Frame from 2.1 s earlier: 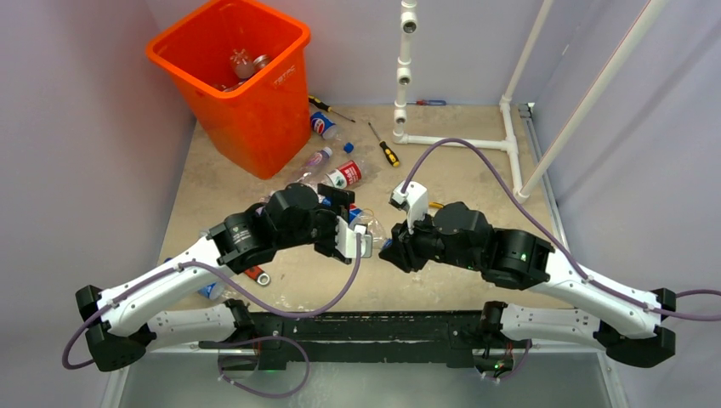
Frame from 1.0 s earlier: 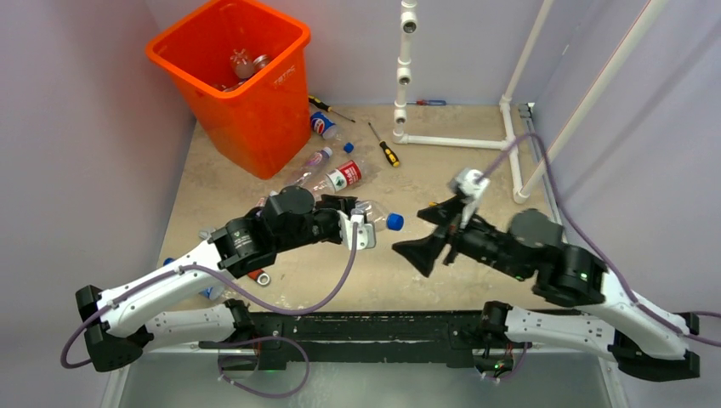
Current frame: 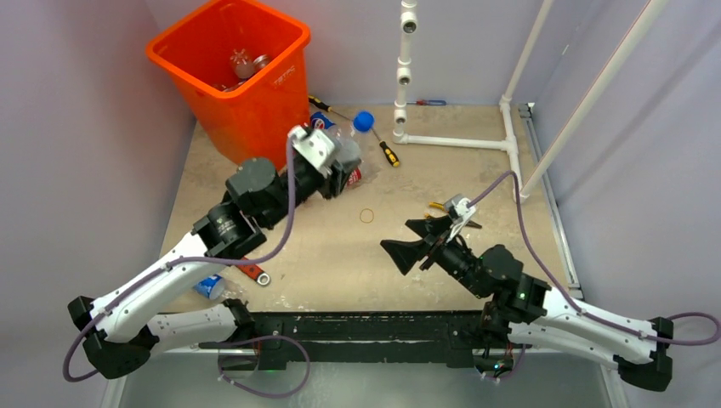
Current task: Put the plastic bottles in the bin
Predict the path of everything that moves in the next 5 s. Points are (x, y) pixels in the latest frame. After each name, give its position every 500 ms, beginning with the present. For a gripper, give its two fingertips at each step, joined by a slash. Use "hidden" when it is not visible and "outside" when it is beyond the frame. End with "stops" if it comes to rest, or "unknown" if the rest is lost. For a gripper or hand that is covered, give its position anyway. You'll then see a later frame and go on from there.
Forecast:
clear bottle with blue cap: (344, 153) (299, 82) (257, 56) (232, 44) (239, 65) (239, 82) hidden hidden hidden (230, 92) (230, 92)
robot's left gripper: (346, 145)/(359, 158) (301, 80)/(320, 85) outside outside (210, 14)/(243, 3) (237, 6)/(280, 1) (228, 70)/(271, 62) (276, 150)/(309, 144) (285, 194)/(312, 184) (286, 204)/(312, 195) (289, 206)/(315, 197)
robot's right gripper: (381, 240)/(404, 221) (382, 246)/(404, 230) (376, 251)/(398, 234) (375, 253)/(394, 237) (375, 253)/(394, 237) (370, 254)/(391, 238) (368, 252)/(391, 238) (370, 242)/(396, 234) (356, 201)/(383, 200) (342, 162)/(360, 160) (348, 155)/(364, 152)

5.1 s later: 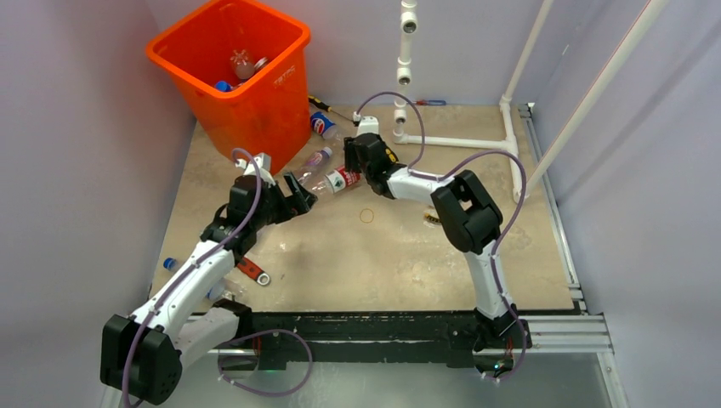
bottle with red cap and red label: (336, 181) (337, 204) (330, 222) (323, 232) (318, 240) (314, 248) (318, 251) (324, 251) (330, 252) (346, 243) (362, 234)
robot's left gripper: (290, 206)/(315, 197) (289, 210)/(311, 198) (290, 210)/(312, 198) (295, 219)/(316, 204) (301, 227)/(319, 212) (312, 227)/(330, 214) (299, 224)/(319, 211) (296, 241)/(311, 231) (294, 236)/(310, 227) (292, 202)/(316, 192) (332, 159)/(345, 172)
robot's right gripper: (348, 158)/(364, 155) (353, 181)/(370, 179) (342, 177)/(367, 172) (330, 215)/(350, 202) (319, 239)/(338, 221) (323, 236)/(346, 225) (326, 240)/(351, 233) (315, 236)/(341, 239) (315, 239)/(333, 240) (333, 241)/(345, 236) (357, 232)/(367, 220)

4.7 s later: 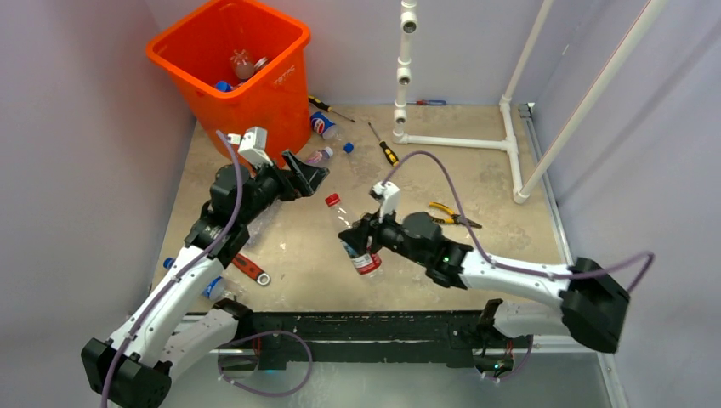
bottle with red cap and red label: (354, 238) (366, 231) (376, 226) (378, 226) (379, 226) (381, 227) (380, 230) (360, 200) (325, 136) hidden (238, 56)
robot's left gripper: (303, 173)/(327, 170) (348, 170)/(357, 185) (363, 184)/(370, 193) (372, 189)/(375, 193) (372, 187)/(377, 193) (377, 188)/(381, 193) (374, 191)/(378, 196) (358, 168)/(364, 174) (310, 103)/(322, 111) outside/(273, 2) outside
robot's right gripper: (340, 232)/(352, 224) (359, 226)/(370, 214) (363, 219)/(375, 207) (365, 220)/(376, 208) (366, 221)/(377, 209) (366, 222)/(378, 210) (360, 229)/(383, 208) (372, 223)/(393, 202) (384, 238)/(399, 216) (373, 251)/(389, 230) (380, 249)/(396, 229)

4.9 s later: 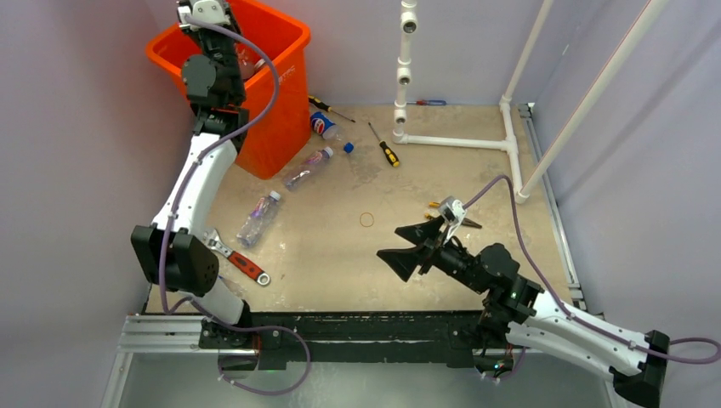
bottle with red cap and red label: (238, 56) hidden (244, 69) stops
clear bottle with white cap: (258, 220) (258, 220) (258, 220) (258, 220) (258, 220) (258, 220) (263, 221) (285, 217) (310, 213) (328, 204) (332, 197)
robot's left gripper: outside (222, 25)/(246, 22) (199, 17)/(241, 6) (189, 80)/(230, 70) (255, 211)/(289, 203) (251, 213)/(284, 210) (252, 218)/(273, 215) (282, 215)/(291, 214) (306, 206)/(314, 205) (332, 192)/(335, 194) (331, 188)/(330, 192)
robot's right gripper: (378, 250)/(395, 229) (400, 232)/(422, 218) (402, 223)/(427, 212) (379, 225)/(405, 213) (370, 225)/(396, 214) (376, 231)/(400, 220) (377, 232)/(401, 221) (377, 232)/(401, 220) (375, 238)/(398, 224) (350, 237)/(369, 218) (337, 227)/(352, 205)

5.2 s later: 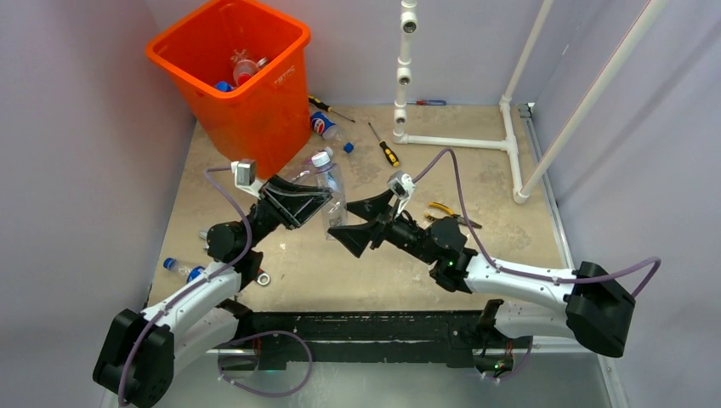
clear bottle with white cap: (330, 196) (330, 195) (340, 195) (367, 206) (367, 207) (368, 207) (371, 210) (370, 213) (370, 216) (349, 169) (327, 118)
robot's left gripper: (330, 189)/(330, 193) (330, 190)/(329, 194) (325, 183)/(325, 196) (328, 142)/(335, 161) (358, 161)/(361, 177) (364, 173)/(365, 179) (366, 177)/(367, 183) (366, 181)/(368, 187) (366, 183)/(369, 188) (360, 164)/(365, 169) (322, 80)/(333, 86)
robot's right gripper: (329, 227)/(344, 205) (321, 223)/(329, 209) (332, 221)/(339, 207) (359, 235)/(369, 218) (359, 232)/(370, 217) (359, 231)/(371, 216) (365, 237)/(376, 221) (361, 240)/(372, 225) (356, 252)/(373, 225) (369, 249)/(387, 218) (384, 238)/(405, 210)

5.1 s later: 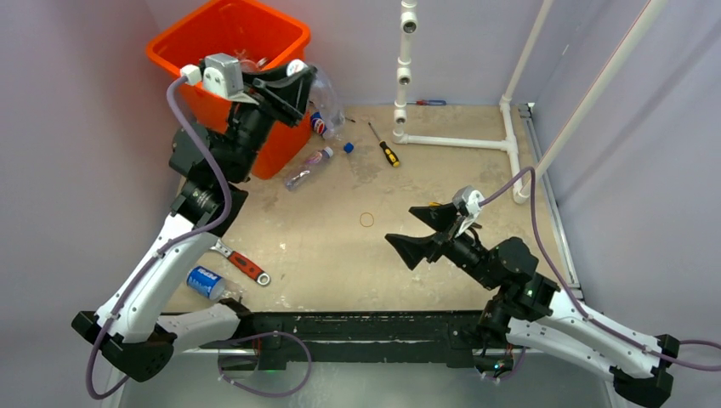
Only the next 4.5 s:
clear bottle with white cap: (321, 104) (269, 38) (231, 39) hidden hidden (182, 62) stops
robot's left gripper: (300, 61)/(312, 65) (244, 2)/(259, 0) outside (201, 24)/(213, 19) (186, 34)/(215, 22) (186, 3)/outside (284, 75)/(330, 78) (318, 166)/(344, 187) (301, 158)/(326, 176) (300, 160)/(321, 174)
robot's right gripper: (386, 233)/(408, 208) (382, 230)/(406, 210) (384, 231)/(408, 211) (382, 234)/(406, 215) (379, 235)/(403, 216) (379, 234)/(403, 216) (382, 232)/(406, 218) (397, 232)/(421, 220) (396, 236)/(420, 224) (395, 239)/(418, 226)

